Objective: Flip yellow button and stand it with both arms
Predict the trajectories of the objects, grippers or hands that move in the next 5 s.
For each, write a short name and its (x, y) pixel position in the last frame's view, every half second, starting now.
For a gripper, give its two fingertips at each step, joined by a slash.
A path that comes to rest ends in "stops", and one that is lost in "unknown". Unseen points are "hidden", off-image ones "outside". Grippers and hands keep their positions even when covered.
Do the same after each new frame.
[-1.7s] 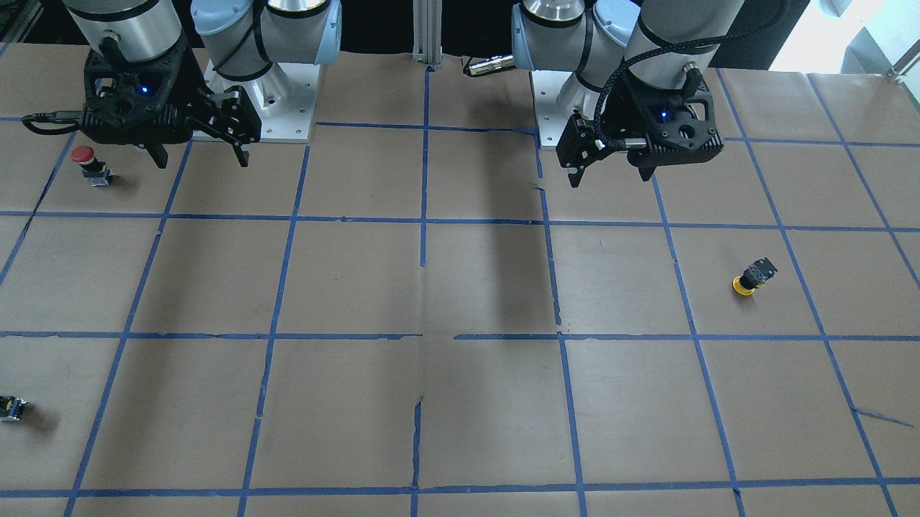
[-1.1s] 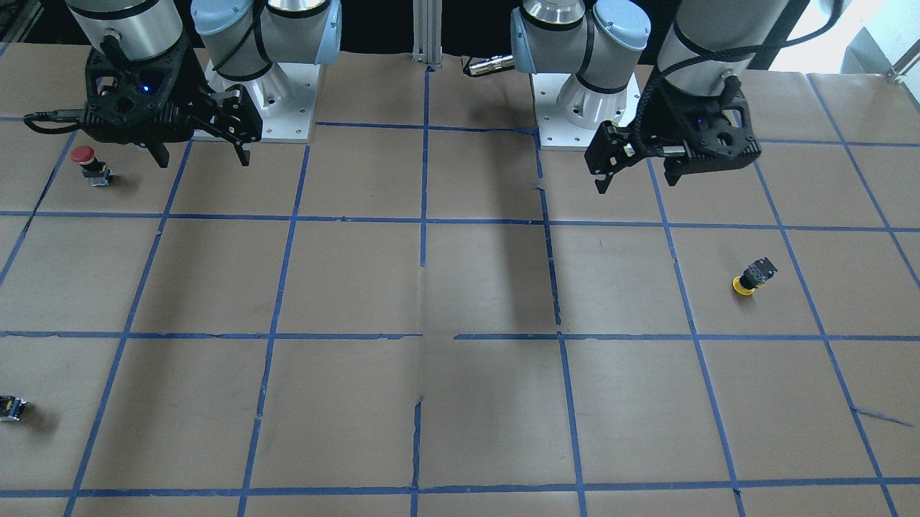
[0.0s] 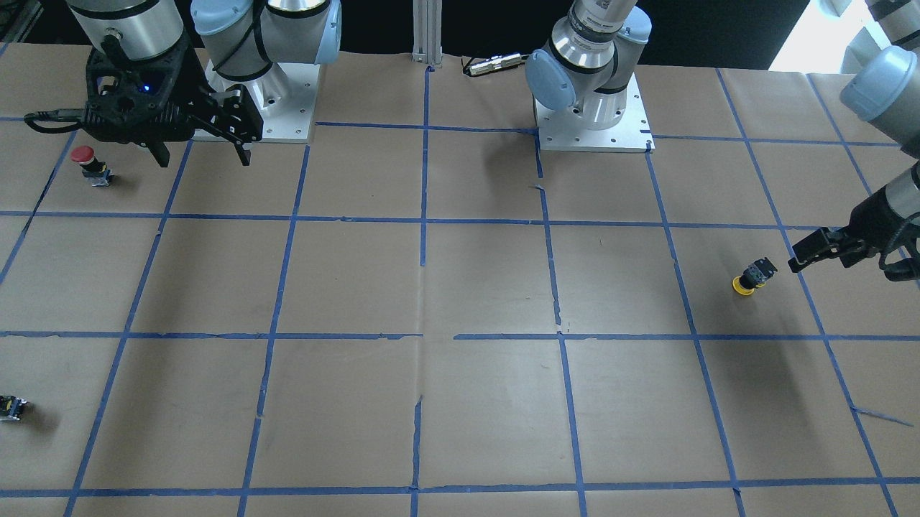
yellow push button: (753, 277) (753, 277) (753, 277) (752, 279) (751, 281) (750, 283) (661, 289) (543, 271) (469, 203) (440, 121) (426, 86)
robot's left gripper: (837, 263)/(790, 267) (802, 260)/(763, 268) (786, 268)/(748, 276) (781, 268)/(746, 275) (769, 269)/(749, 273) (768, 273)/(754, 275) (696, 280)/(688, 283) (556, 266)/(553, 271) (464, 197)/(467, 203) (450, 101)/(457, 108) (442, 76)/(450, 81)
robot's right gripper: (244, 161)/(169, 162) (243, 161)/(169, 162) (244, 161)/(170, 162) (245, 162)/(171, 162) (249, 166)/(177, 166) (249, 170)/(176, 170) (250, 178)/(178, 178) (287, 188)/(233, 171) (308, 180)/(286, 150) (327, 162)/(328, 121) (351, 126)/(354, 89)

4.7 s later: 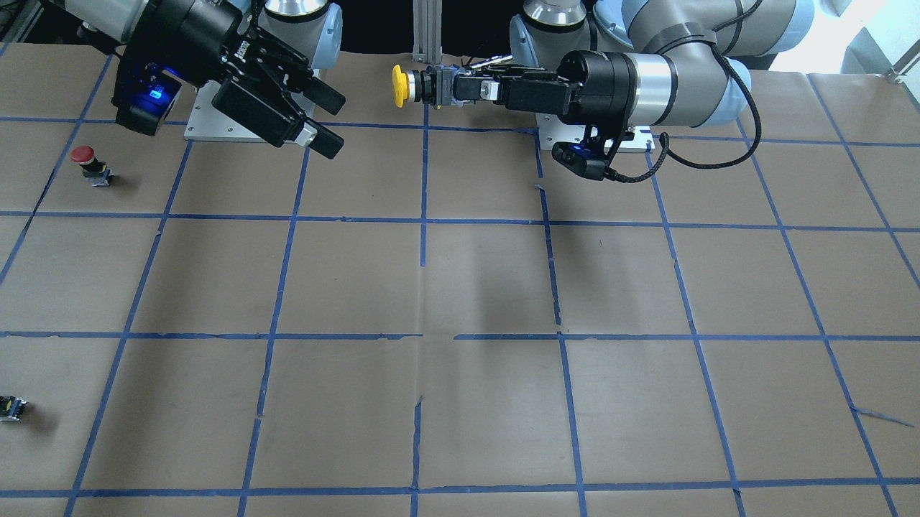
yellow push button: (427, 86) (425, 85) (424, 84) (423, 83) (423, 83) (421, 87) (395, 108) (310, 165) (223, 194) (137, 223) (72, 248)
robot's left gripper: (446, 83)/(453, 88) (440, 75)/(447, 80) (438, 78)/(445, 84) (438, 80)/(444, 85) (438, 80)/(444, 85) (440, 77)/(453, 84) (446, 100)/(456, 106) (485, 163)/(477, 171) (535, 219)/(502, 237) (617, 231)/(555, 247) (633, 181)/(569, 184)
robot's right gripper: (338, 150)/(341, 109) (368, 108)/(369, 73) (392, 100)/(388, 65) (395, 101)/(392, 68) (404, 96)/(402, 79) (405, 94)/(403, 78) (379, 116)/(378, 101) (297, 166)/(285, 160) (212, 195)/(185, 195) (122, 228)/(92, 233) (77, 237)/(48, 247)

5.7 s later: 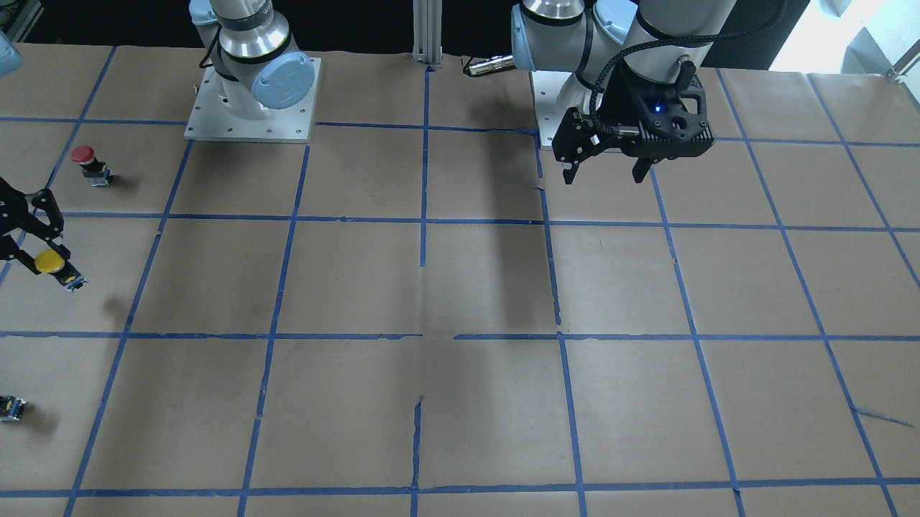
robot's right gripper: (64, 256)/(39, 269) (60, 261)/(36, 273) (59, 262)/(36, 275) (60, 248)/(8, 272) (13, 233)/outside (21, 219)/outside (178, 215)/(116, 196) (256, 167)/(195, 147) (258, 155)/(193, 139) stops

